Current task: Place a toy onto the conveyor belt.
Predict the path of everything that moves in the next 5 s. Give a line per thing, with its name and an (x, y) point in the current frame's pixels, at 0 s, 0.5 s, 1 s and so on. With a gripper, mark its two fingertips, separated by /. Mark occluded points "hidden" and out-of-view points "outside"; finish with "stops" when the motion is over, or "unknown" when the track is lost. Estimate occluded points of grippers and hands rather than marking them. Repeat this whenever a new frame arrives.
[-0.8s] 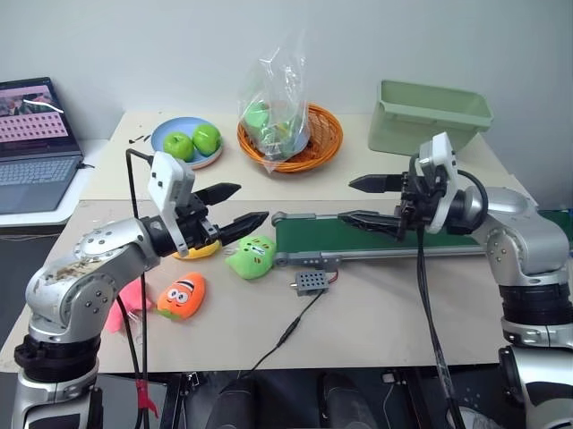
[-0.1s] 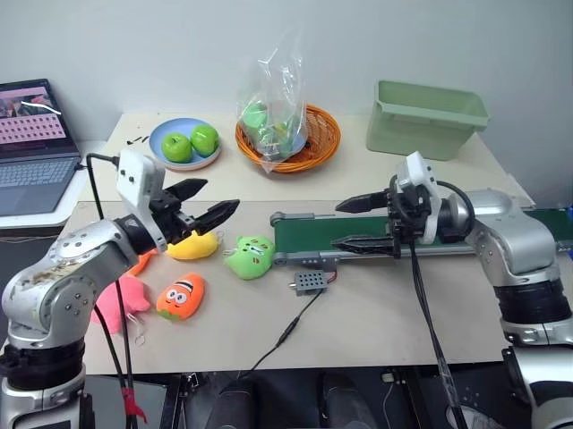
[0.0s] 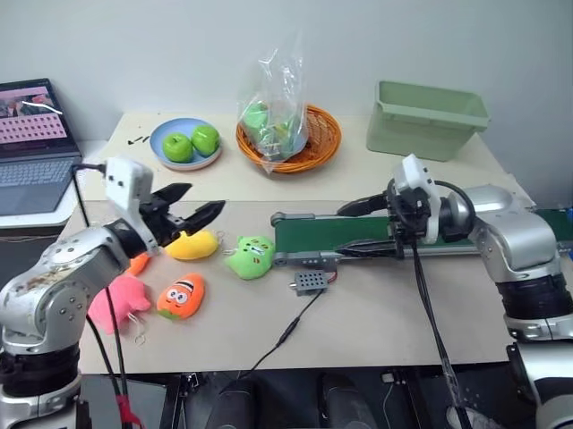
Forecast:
pink plush toy: (117, 302) (117, 302) (117, 302) (117, 302) (119, 297) (142, 274) (203, 234) (264, 193) (296, 211) (311, 226) (338, 228)
left gripper: (192, 185)/(226, 201) (101, 221)/(142, 223) (71, 289)/(76, 311) (81, 305)/(75, 334) (108, 290)/(103, 312) (139, 266)/(136, 282) (206, 227)/(202, 239) (272, 187)/(268, 197) (308, 206)/(302, 215) (321, 215)/(311, 235) (306, 201)/(307, 237)
right gripper: (337, 213)/(334, 249) (333, 203)/(334, 238) (328, 202)/(329, 236) (331, 201)/(332, 236) (337, 200)/(338, 235) (343, 201)/(342, 236) (349, 202)/(346, 237) (355, 203)/(350, 238) (360, 200)/(353, 236) (364, 198)/(355, 235) (366, 196)/(357, 233)

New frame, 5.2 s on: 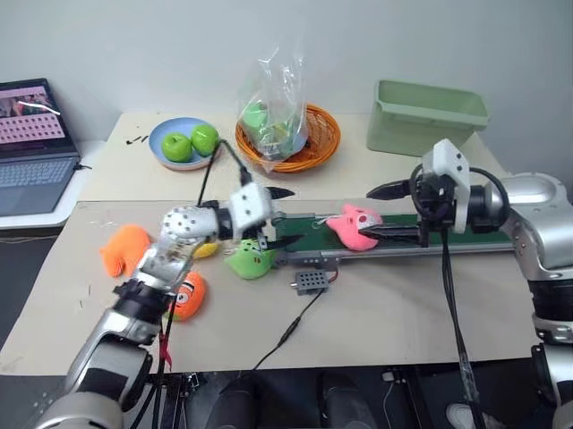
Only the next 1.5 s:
pink plush toy: (355, 228) (409, 227) (455, 226) (483, 225)
left gripper: (295, 193)/(304, 235) (244, 198)/(267, 223) (231, 202)/(255, 225) (226, 203)/(252, 224)
right gripper: (366, 195)/(357, 231) (359, 190)/(352, 228) (356, 192)/(349, 229) (354, 193)/(348, 229)

